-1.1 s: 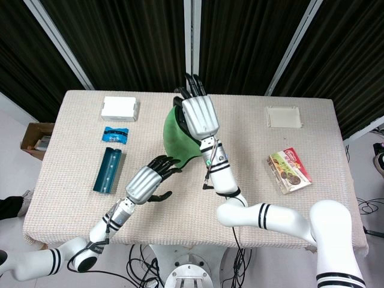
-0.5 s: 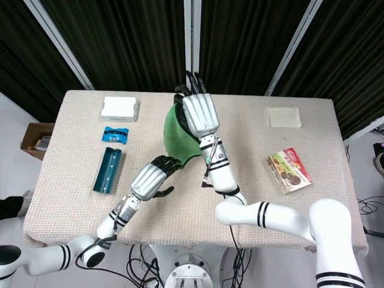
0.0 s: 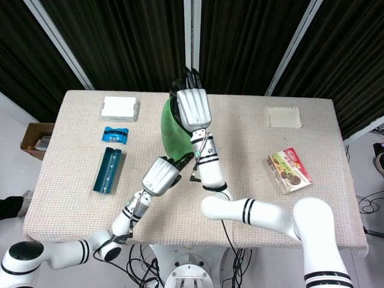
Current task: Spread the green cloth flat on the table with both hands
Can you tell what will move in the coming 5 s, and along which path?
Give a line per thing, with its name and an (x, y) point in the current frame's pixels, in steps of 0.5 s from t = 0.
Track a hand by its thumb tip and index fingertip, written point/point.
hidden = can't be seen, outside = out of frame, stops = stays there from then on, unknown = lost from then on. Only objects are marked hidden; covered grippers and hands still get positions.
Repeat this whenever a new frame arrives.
green cloth: (179, 131) (174, 130) (173, 130) (175, 128) (179, 127) (187, 129) (177, 122) (174, 127) (186, 156) (187, 172) (189, 182)
left robot hand: (181, 176)/(193, 155) (191, 179)/(195, 157) (192, 179)/(192, 153) (194, 164)/(185, 144) (189, 158)/(179, 143) (162, 147)/(160, 138) (142, 122)/(139, 113) (135, 128)/(136, 119) (149, 175)/(149, 170) (153, 197)/(152, 193) (156, 211)/(156, 207)
right robot hand: (172, 96)/(173, 86) (166, 97)/(167, 88) (165, 98)/(167, 88) (170, 98)/(172, 88) (182, 99)/(183, 90) (208, 102)/(207, 92) (214, 98)/(213, 87) (216, 112)/(213, 101) (223, 157)/(217, 146) (225, 184)/(220, 175) (227, 200)/(223, 190)

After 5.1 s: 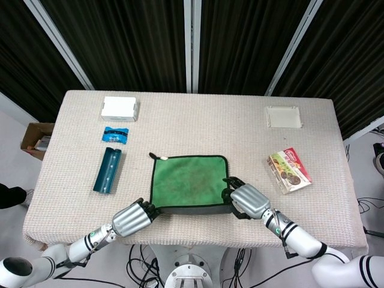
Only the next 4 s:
green cloth: (190, 184) (188, 187) (188, 188) (188, 189) (187, 190) (187, 190) (187, 189) (187, 193) (188, 197)
left robot hand: (157, 213)/(157, 209) (156, 213)/(156, 208) (155, 215)/(158, 208) (141, 214)/(148, 200) (125, 230)/(145, 199) (112, 193)/(115, 160) (106, 187)/(106, 153) (105, 187)/(106, 154) (107, 189)/(108, 156)
right robot hand: (227, 202)/(223, 193) (232, 228)/(219, 206) (234, 237)/(215, 209) (229, 232)/(209, 204) (226, 232)/(205, 205) (215, 229)/(203, 211) (204, 227)/(196, 215) (214, 232)/(206, 220) (223, 236)/(215, 225)

